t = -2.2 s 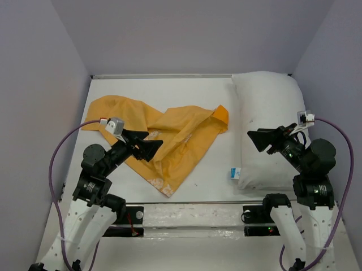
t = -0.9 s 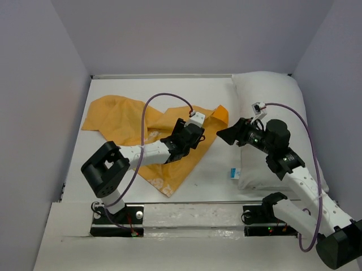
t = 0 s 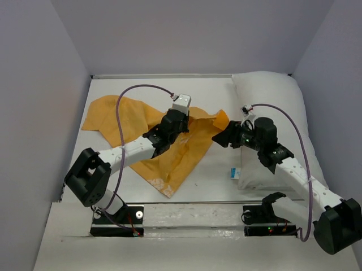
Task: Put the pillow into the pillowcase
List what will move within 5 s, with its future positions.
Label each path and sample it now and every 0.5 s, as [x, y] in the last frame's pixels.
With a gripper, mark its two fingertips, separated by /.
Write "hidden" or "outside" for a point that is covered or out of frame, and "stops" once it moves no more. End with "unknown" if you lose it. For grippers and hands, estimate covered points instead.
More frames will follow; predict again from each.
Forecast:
white pillow: [274, 132] [274, 132] [274, 132] [273, 132] [256, 135] [221, 145] [222, 145] [229, 144] [219, 147] [216, 149] [213, 151]
orange pillowcase: [158, 137] [156, 138] [155, 137] [155, 137] [154, 136] [148, 133] [146, 131] [147, 130] [145, 127] [142, 123] [139, 122]
robot's left gripper: [187, 118]/[187, 118] [187, 115]/[187, 115] [187, 107]/[187, 107] [191, 109]/[191, 109] [190, 109]/[190, 109] [174, 95]/[174, 95] [169, 95]/[169, 95] [163, 87]/[163, 87] [166, 88]/[166, 88] [171, 99]/[171, 99] [172, 102]/[172, 102]
robot's right gripper: [211, 138]/[219, 137] [195, 131]/[202, 132] [202, 115]/[218, 115] [251, 109]/[258, 109] [258, 110]/[258, 110] [236, 151]/[236, 151] [237, 145]/[237, 145] [237, 154]/[237, 154] [234, 159]/[235, 159] [224, 134]/[237, 128] [185, 109]/[197, 103]

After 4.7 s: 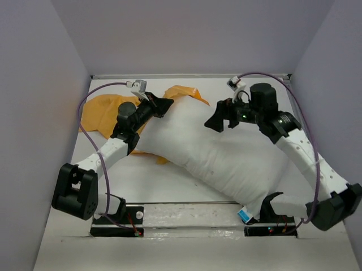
white pillow: [215, 150] [213, 150] [220, 143] [225, 141] [238, 143] stops
orange pillowcase: [140, 122] [141, 119] [148, 108] [151, 109] [148, 119] stops
robot's left gripper: [173, 100]/[173, 100] [171, 105]/[171, 105] [165, 98]/[165, 98] [171, 109]/[171, 109] [195, 112]/[195, 112] [190, 116]/[190, 116] [185, 113]/[185, 113] [177, 111]/[178, 111] [166, 133]/[177, 134] [169, 124]/[176, 124] [173, 119]/[173, 119]
robot's right gripper: [206, 123]/[218, 116] [189, 111]/[189, 111] [206, 91]/[206, 91] [213, 95]/[213, 95] [213, 98]/[228, 95] [191, 124]/[198, 120] [172, 127]/[178, 120] [172, 120]/[172, 120] [176, 115]/[176, 115] [178, 119]/[178, 119] [176, 121]/[182, 120]

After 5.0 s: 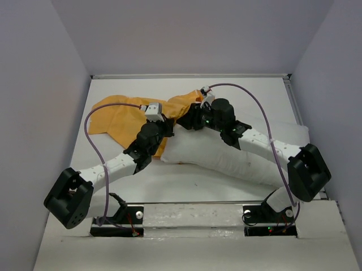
white pillow: [236, 142] [236, 144] [238, 141] [241, 139] [242, 139] [240, 138] [239, 137] [238, 130] [235, 124] [235, 127] [235, 130]
orange pillowcase: [148, 120] [147, 120] [152, 118] [157, 117] [159, 116] [157, 115] [155, 113] [152, 125] [152, 139] [152, 143] [152, 146]
robot's left gripper: [173, 119]/[173, 119] [169, 124]/[169, 124] [168, 132]/[168, 132] [167, 138]/[167, 138] [191, 131]/[191, 131] [153, 126]/[167, 124] [161, 129]/[161, 129] [192, 131]/[192, 131] [197, 147]/[200, 148] [165, 102]/[181, 104] [173, 112]/[185, 113]
robot's right gripper: [176, 121]/[182, 120] [180, 143]/[193, 132] [187, 131]/[187, 131] [204, 108]/[204, 108] [194, 105]/[194, 105] [192, 107]/[192, 107] [191, 107]/[191, 107] [188, 107]/[188, 107] [181, 110]/[181, 110] [191, 114]/[203, 114] [215, 130]/[215, 130]

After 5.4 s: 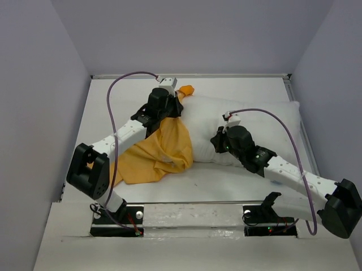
white pillow: [235, 132] [236, 140] [237, 147] [238, 153] [245, 149] [253, 149] [255, 149] [256, 148] [256, 148] [251, 144] [236, 127]
orange pillowcase: [152, 148] [152, 151] [153, 154] [155, 155] [170, 136] [174, 126] [176, 123] [177, 122] [177, 121] [172, 126] [161, 139]
robot's left gripper: [183, 107]/[183, 107] [196, 105]/[196, 105] [201, 112]/[201, 112] [213, 116]/[213, 116] [243, 119]/[243, 119] [237, 123]/[246, 128] [200, 139]/[211, 144] [182, 152]/[191, 153] [184, 145]/[195, 145] [195, 141]/[195, 141] [200, 139]/[200, 139]
robot's right gripper: [210, 141]/[210, 141] [206, 155]/[206, 155] [212, 124]/[228, 119] [206, 127]/[206, 127] [221, 121]/[221, 121] [233, 119]/[233, 119] [243, 113]/[243, 113] [233, 108]/[244, 110] [207, 137]/[220, 134] [212, 139]/[212, 139] [203, 116]/[203, 116]

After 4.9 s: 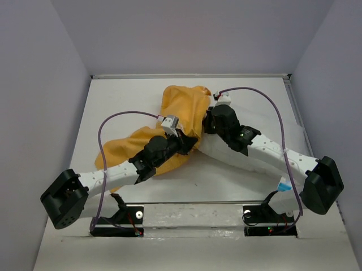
white pillow: [242, 136] [234, 117] [235, 114] [238, 128] [239, 140] [240, 146] [236, 148] [235, 147] [237, 142] [239, 139] [240, 140]
orange pillowcase: [161, 137] [167, 139] [168, 140] [160, 137] [156, 128] [151, 127] [151, 126] [152, 123] [154, 116] [159, 109] [160, 109]
robot's left gripper: [198, 139]/[198, 139] [190, 143]/[202, 150] [147, 134]/[160, 127] [175, 87]/[186, 84] [177, 82]/[194, 85] [178, 121]/[194, 126] [194, 114]/[194, 114] [201, 108]/[209, 111] [169, 138]/[182, 141] [162, 148]/[177, 145] [169, 130]/[181, 127]
robot's right gripper: [205, 120]/[205, 120] [210, 113]/[210, 113] [215, 113]/[215, 113] [203, 127]/[203, 127] [191, 126]/[191, 126] [195, 130]/[195, 130] [192, 132]/[192, 132] [184, 125]/[184, 125] [193, 109]/[193, 109] stops

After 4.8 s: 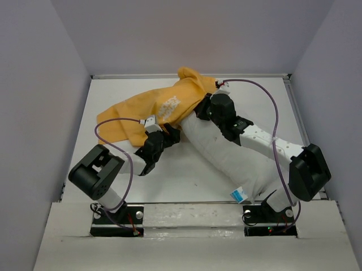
white pillow: [240, 139] [241, 141] [239, 136] [235, 123] [229, 122] [222, 135] [224, 140] [222, 162] [200, 176] [196, 178] [179, 178]
orange pillowcase: [159, 110] [160, 108] [160, 112] [159, 124] [157, 135] [154, 147] [154, 142] [156, 124] [161, 108] [160, 107] [149, 105]
robot's left gripper: [167, 134]/[179, 130] [166, 125]/[180, 122] [178, 126]/[178, 126] [194, 142]/[194, 142] [194, 146]/[202, 152] [176, 129]/[188, 136] [162, 124]/[177, 125] [196, 102]/[196, 102] [192, 103]/[208, 108] [192, 116]/[211, 124] [175, 129]/[195, 135]
robot's right gripper: [195, 106]/[195, 106] [196, 108]/[196, 108] [198, 105]/[198, 105] [195, 87]/[195, 87] [190, 94]/[190, 94] [195, 119]/[210, 117] [207, 143]/[216, 140] [185, 156]/[185, 156] [165, 145]/[172, 142] [215, 121]/[218, 120] [190, 147]/[191, 146]

